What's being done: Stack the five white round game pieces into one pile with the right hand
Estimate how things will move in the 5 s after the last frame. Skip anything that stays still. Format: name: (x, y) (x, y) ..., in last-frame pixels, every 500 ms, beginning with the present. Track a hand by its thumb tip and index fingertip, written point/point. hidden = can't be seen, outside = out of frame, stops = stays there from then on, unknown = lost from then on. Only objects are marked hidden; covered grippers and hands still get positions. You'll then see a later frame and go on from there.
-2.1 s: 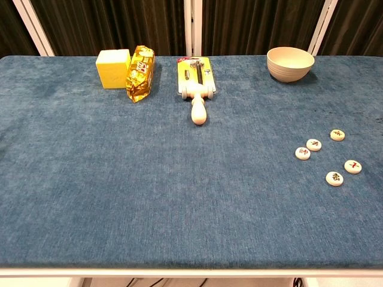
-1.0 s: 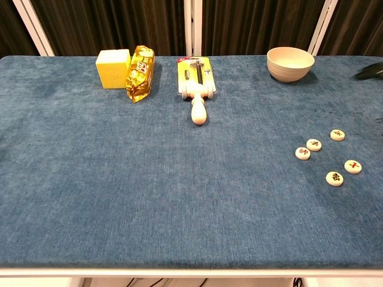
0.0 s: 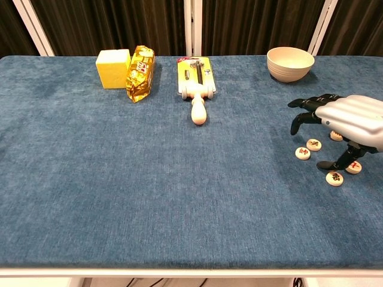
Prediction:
white round piece with red 帥 character: (303, 154) (303, 154) (303, 154) (311, 141) (319, 140) (318, 140) (316, 141) stops
right robot hand: (317, 165)/(293, 134) (313, 164)/(297, 146) (308, 161)/(298, 149) (315, 148)/(307, 135) (323, 146)/(315, 134) (322, 146)/(314, 135) (320, 147)/(311, 135) (337, 152)/(324, 139) (365, 161)/(347, 144) (369, 168)/(351, 150) (361, 173)/(343, 155)

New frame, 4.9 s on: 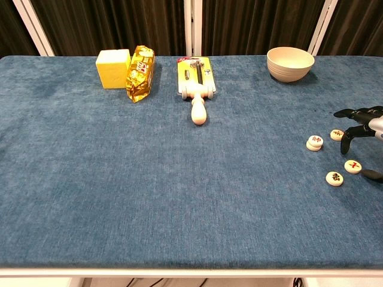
white round piece with red 士 character: (353, 167) (353, 167) (354, 167) (340, 144) (325, 136) (319, 138) (316, 136) stops
white round piece with dense black character: (335, 179) (335, 179) (335, 179) (335, 179) (335, 179) (335, 179) (335, 179) (335, 179) (335, 179) (335, 178) (333, 167)
right robot hand: (362, 173)/(344, 154) (357, 175)/(343, 160) (358, 175)/(348, 161) (344, 150)/(334, 138) (329, 143)/(319, 131) (322, 145)/(313, 133) (324, 141)/(311, 128) (347, 173)/(327, 155) (347, 186)/(329, 169) (343, 187)/(327, 172) (337, 174)/(327, 162)

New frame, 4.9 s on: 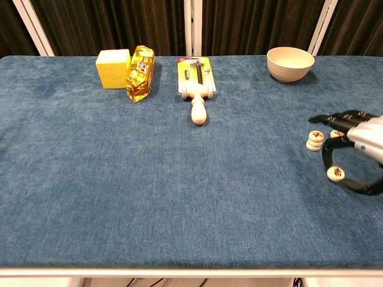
white round piece with dense black character: (336, 174) (323, 140) (318, 129) stops
white round piece with thin black character: (337, 135) (337, 135) (337, 135) (337, 135) (337, 135) (337, 135) (337, 135) (337, 135) (338, 137) (334, 125) (323, 120)
right robot hand: (340, 181)/(329, 169) (328, 146)/(317, 135) (322, 135)/(312, 124) (321, 136)/(310, 125) (325, 132)/(311, 120) (358, 133)/(341, 116) (355, 142)/(338, 122) (347, 143)/(334, 129) (343, 143)/(334, 132) (338, 131)/(330, 121) (327, 125)/(318, 115)

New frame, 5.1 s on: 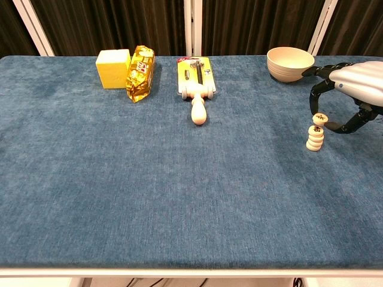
white round piece with thin black character: (320, 119) (319, 124) (317, 126) (318, 127) (317, 126) (317, 126) (317, 126) (318, 127) (321, 128) (322, 129) (324, 130)
right robot hand: (324, 124)/(315, 114) (324, 129)/(313, 120) (322, 132)/(311, 122) (324, 133)/(311, 121) (323, 126)/(304, 113) (316, 103)/(298, 112) (321, 108)/(305, 123) (325, 109)/(309, 127) (328, 110)/(312, 128) (329, 110)/(311, 126) (334, 102)/(308, 109)

